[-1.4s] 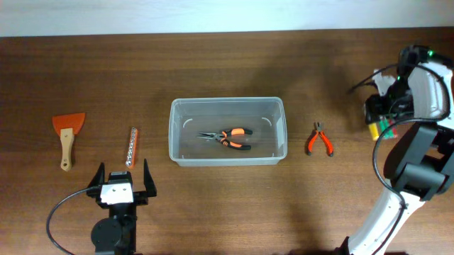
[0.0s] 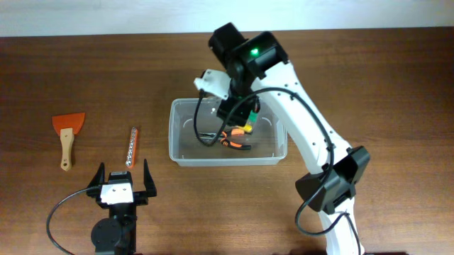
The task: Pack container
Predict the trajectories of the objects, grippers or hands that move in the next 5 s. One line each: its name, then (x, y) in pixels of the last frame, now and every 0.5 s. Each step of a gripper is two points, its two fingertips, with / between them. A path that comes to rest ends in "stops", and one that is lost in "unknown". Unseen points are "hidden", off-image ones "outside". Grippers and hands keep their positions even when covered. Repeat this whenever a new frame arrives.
clear pack of colored screwdrivers: (243, 119) (241, 127) (239, 135) (244, 139) (249, 138) stops
robot's right gripper: (228, 123)/(237, 102) (224, 134)/(231, 115) (228, 149)/(233, 131) (238, 148)/(245, 132) (242, 146)/(253, 127) (237, 134)/(251, 111) (264, 77)/(292, 55) (350, 74)/(396, 64) (354, 117)/(390, 115) (328, 137)/(358, 127) (325, 141)/(353, 131)

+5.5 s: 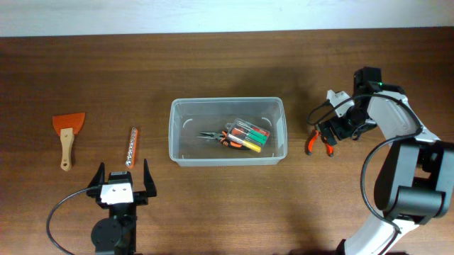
robot's right gripper: (324, 140)/(350, 129) (322, 143)/(348, 132) (322, 144)/(348, 133) (323, 146)/(349, 136) (323, 147)/(349, 136) (321, 148)/(347, 137) (321, 148)/(347, 137) (323, 145)/(344, 137) (325, 142)/(339, 137) (318, 141)/(330, 135) (319, 140)/(327, 136)

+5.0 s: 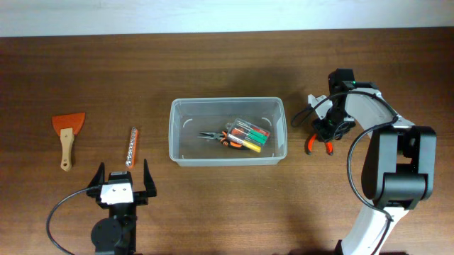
small red-handled cutting pliers: (320, 140) (320, 140) (320, 140) (321, 134) (321, 106) (295, 89) (257, 111) (232, 126) (231, 131) (231, 137) (230, 139)
robot's right gripper: (319, 140)/(327, 136) (321, 140)/(326, 137) (322, 140)/(324, 138) (324, 136)/(324, 136) (329, 103)/(330, 102) (287, 85)/(287, 85) (239, 112)/(239, 111) (230, 113)/(230, 112) (231, 128)/(231, 128) (228, 129)/(228, 129) (227, 131)/(227, 130)

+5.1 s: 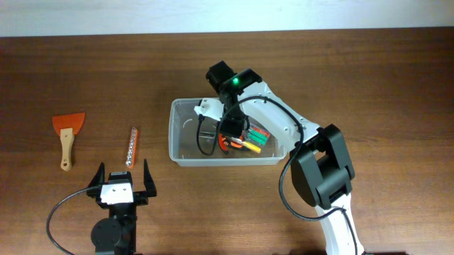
small red-handled cutting pliers: (230, 139) (227, 134) (224, 131) (220, 129) stops
robot's left gripper: (104, 164)/(144, 161) (104, 164)/(144, 161) (104, 164)/(144, 161) (104, 164)/(144, 161) (104, 164)/(144, 161) (104, 164)/(144, 161) (104, 164)/(144, 161) (104, 163)/(144, 161) (86, 162)/(131, 159) (74, 128)/(118, 129) (102, 137)/(137, 141)
robot's right gripper: (228, 131)/(228, 130) (232, 130)/(235, 125) (221, 116)/(234, 90) (279, 58)/(311, 34) (358, 43)/(403, 41) (376, 110)/(423, 113) (372, 120)/(408, 130) (362, 132)/(395, 143) stops

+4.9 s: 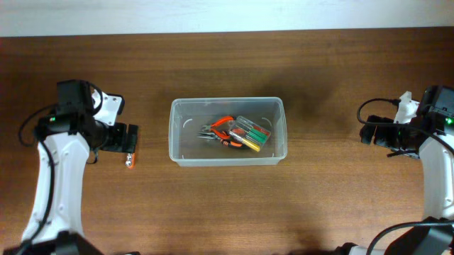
robot's left gripper: (100, 135)/(135, 139) (107, 132)/(139, 134) (99, 138)/(133, 136) (106, 141)/(138, 142) (106, 145)/(138, 146) (105, 143)/(137, 144) (109, 139)/(140, 142) (110, 146)/(140, 146) stops

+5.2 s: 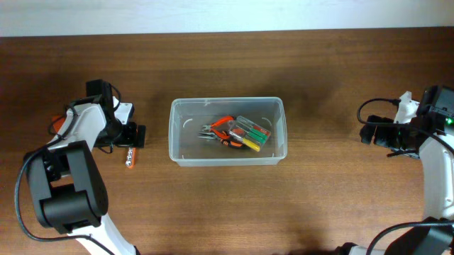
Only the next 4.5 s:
robot's left gripper: (110, 143)/(141, 144) (110, 144)/(141, 144) (110, 143)/(141, 144) (119, 141)/(150, 144) (118, 142)/(148, 143) (118, 142)/(148, 143) (116, 143)/(146, 144) (116, 144)/(146, 145) (120, 145)/(140, 145) (125, 145)/(135, 145)

